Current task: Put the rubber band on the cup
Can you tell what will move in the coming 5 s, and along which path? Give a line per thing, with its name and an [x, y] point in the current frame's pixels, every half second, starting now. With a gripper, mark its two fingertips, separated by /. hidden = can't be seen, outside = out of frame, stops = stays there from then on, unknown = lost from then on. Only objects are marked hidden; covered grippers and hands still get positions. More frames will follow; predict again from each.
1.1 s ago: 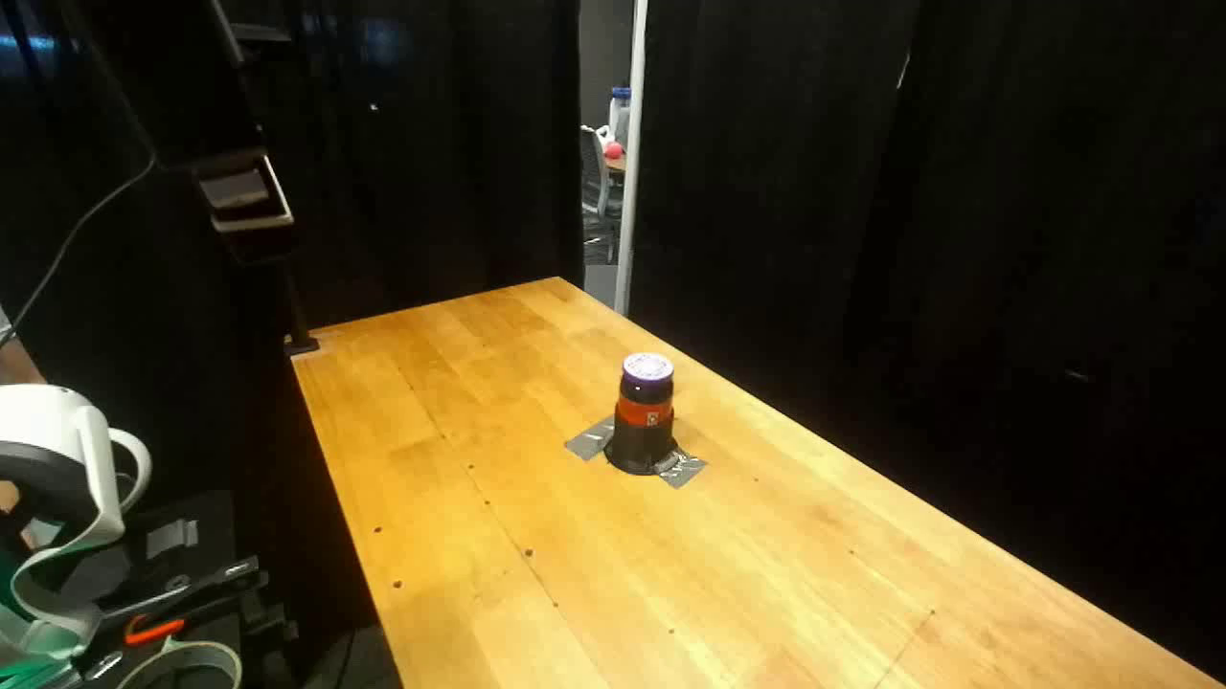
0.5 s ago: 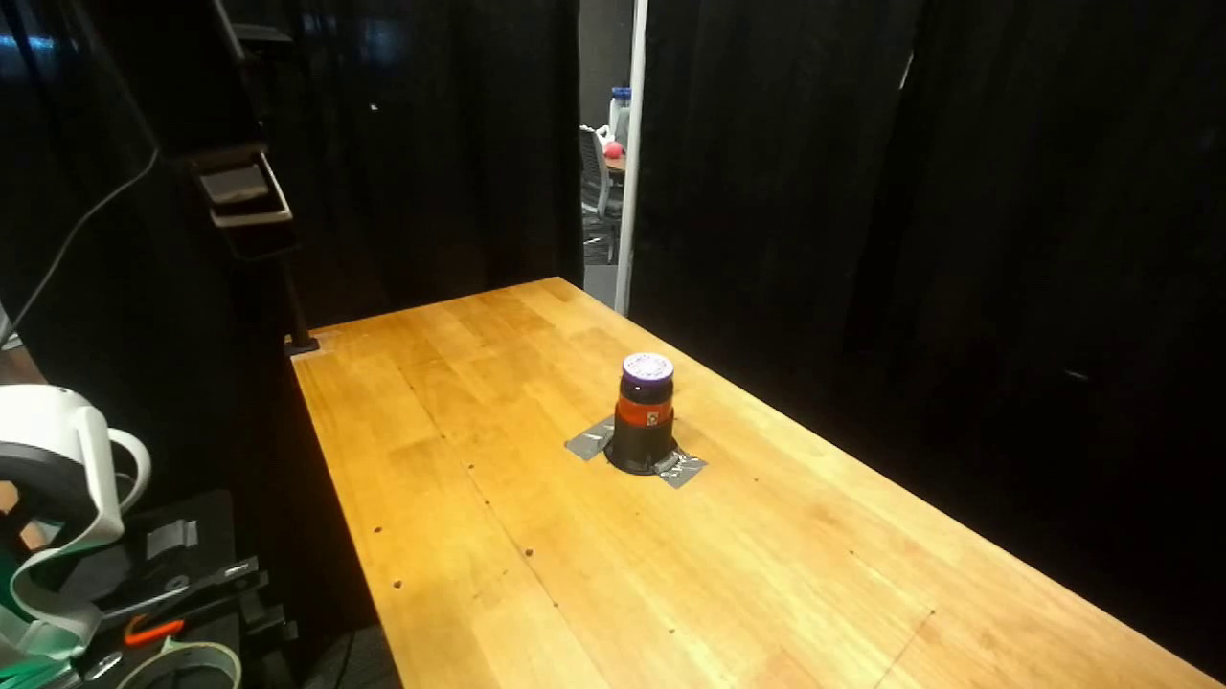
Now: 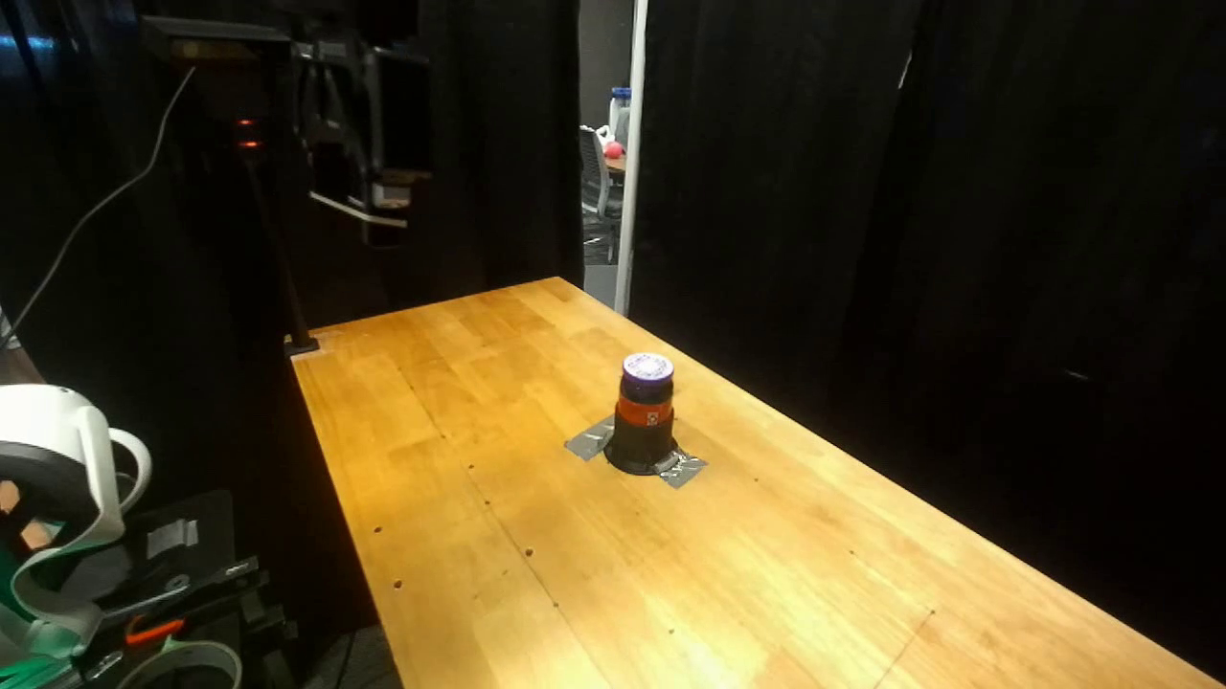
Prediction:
white rubber band: [360, 207] [482, 241] [604, 276] [682, 307] [670, 333] [658, 358] [644, 369] [628, 375] [626, 387] [638, 384] [644, 383]
gripper: [389, 246]/[339, 214] [563, 265]/[515, 246] [678, 293]/[631, 273] [710, 342]/[669, 313] [695, 379]/[659, 344] [677, 396]/[643, 359] [658, 401]/[625, 363] [630, 402]/[602, 360] [619, 433]/[593, 389] [624, 408]/[611, 387] [606, 384]/[604, 381]

